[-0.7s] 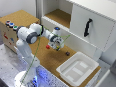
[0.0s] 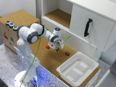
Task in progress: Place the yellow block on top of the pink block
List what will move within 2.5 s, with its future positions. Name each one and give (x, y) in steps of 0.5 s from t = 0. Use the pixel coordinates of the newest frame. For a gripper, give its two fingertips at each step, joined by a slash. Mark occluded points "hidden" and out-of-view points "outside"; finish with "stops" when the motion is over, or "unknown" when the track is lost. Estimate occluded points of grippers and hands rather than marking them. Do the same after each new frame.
yellow block: (57, 49) (57, 48) (56, 45) (53, 45) (50, 45) (47, 45)
gripper: (59, 48)/(57, 47) (59, 48)/(57, 46) (57, 44)/(55, 43) (52, 43)/(50, 42) (48, 44)/(46, 43) (48, 44)/(46, 43)

